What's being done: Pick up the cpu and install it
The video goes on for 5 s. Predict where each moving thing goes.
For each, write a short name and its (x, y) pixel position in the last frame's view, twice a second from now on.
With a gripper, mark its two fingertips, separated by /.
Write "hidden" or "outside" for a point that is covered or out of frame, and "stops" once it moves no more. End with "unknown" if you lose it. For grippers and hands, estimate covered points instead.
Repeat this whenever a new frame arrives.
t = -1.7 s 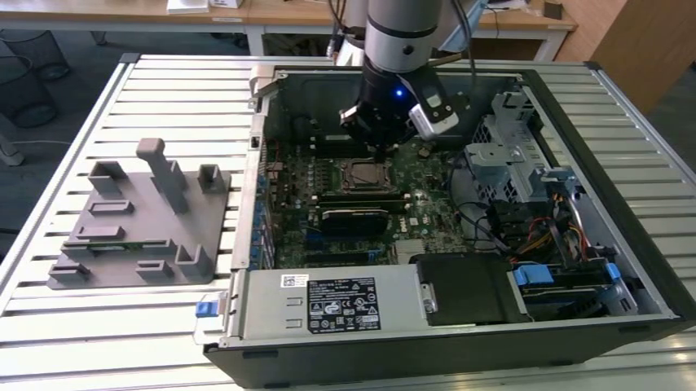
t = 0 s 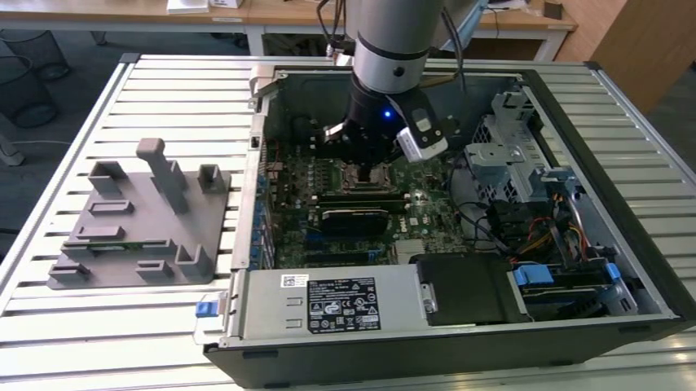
gripper: (363, 184)/(362, 184) (358, 187)/(357, 187) (356, 191)/(355, 191) (352, 193)/(352, 193) (349, 195)/(349, 195) stops

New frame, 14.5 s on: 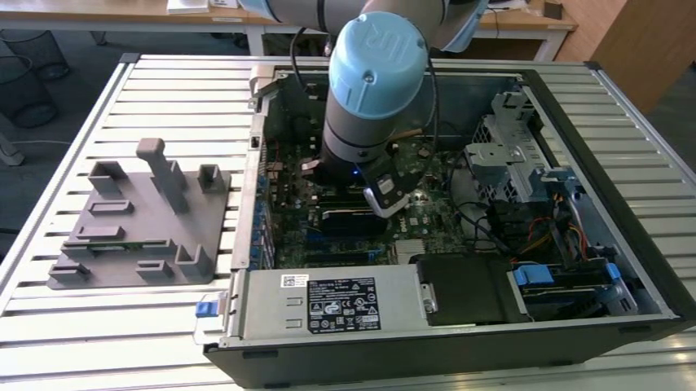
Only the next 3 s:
gripper: (340, 193)/(339, 193) (339, 193)/(339, 193) (339, 191)/(339, 191) (339, 186)/(339, 186) (339, 182)/(339, 182) stops

